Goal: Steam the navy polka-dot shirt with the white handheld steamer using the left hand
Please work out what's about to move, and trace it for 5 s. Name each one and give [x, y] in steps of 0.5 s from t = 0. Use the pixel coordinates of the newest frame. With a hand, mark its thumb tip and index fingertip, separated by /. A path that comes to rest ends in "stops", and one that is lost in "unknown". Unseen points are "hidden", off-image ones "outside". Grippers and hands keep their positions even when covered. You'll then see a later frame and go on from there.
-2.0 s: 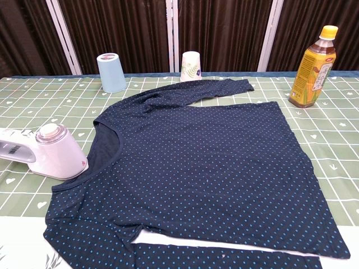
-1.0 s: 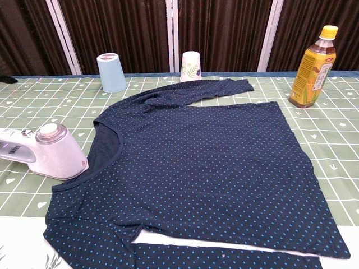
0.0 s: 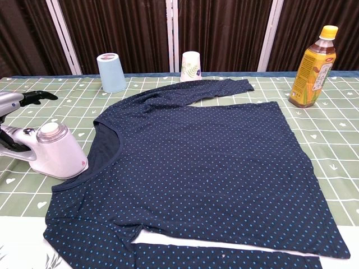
white handheld steamer: [45, 150] [48, 147] [49, 145] [62, 136] [94, 111] [125, 123] [137, 142] [143, 156] [149, 168] [152, 176] [140, 170]
five-fingered robot hand: [31, 149]/[58, 99] [34, 146]/[51, 123] [34, 145]/[45, 127] [49, 136]/[59, 118] [81, 111]/[90, 92] [114, 122]/[123, 104] [125, 140]/[134, 122] [130, 153]/[140, 136] [135, 163]/[147, 145] [135, 169]/[150, 152] [124, 165]/[138, 149]

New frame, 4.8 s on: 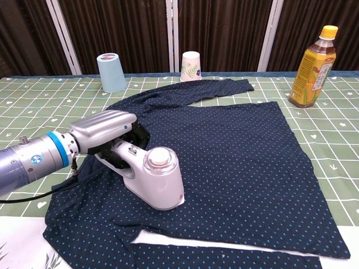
white handheld steamer: [145, 172] [131, 166] [135, 173] [152, 185] [139, 179] [114, 171] [118, 183] [126, 193] [104, 182] [94, 180] [102, 194]
five-fingered robot hand: [130, 167]/[144, 151] [115, 162]/[130, 146] [118, 168]/[134, 151] [134, 178]/[150, 161] [121, 174]/[138, 156] [98, 167]/[114, 150] [99, 178]/[118, 160] [105, 185]/[126, 168] [84, 176]/[104, 158] [73, 174]/[93, 156] [80, 186]/[101, 167]

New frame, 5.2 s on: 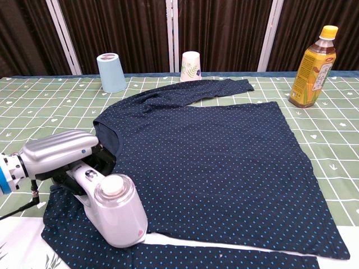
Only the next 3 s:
white handheld steamer: [109, 203] [117, 207] [87, 137] [45, 115] [47, 131] [51, 137] [51, 137]
five-fingered robot hand: [86, 194]/[109, 175] [93, 197]/[116, 178] [69, 136]/[81, 115] [32, 120]/[38, 101] [37, 135]/[46, 105] [32, 139]/[51, 86] [17, 136]/[40, 76]

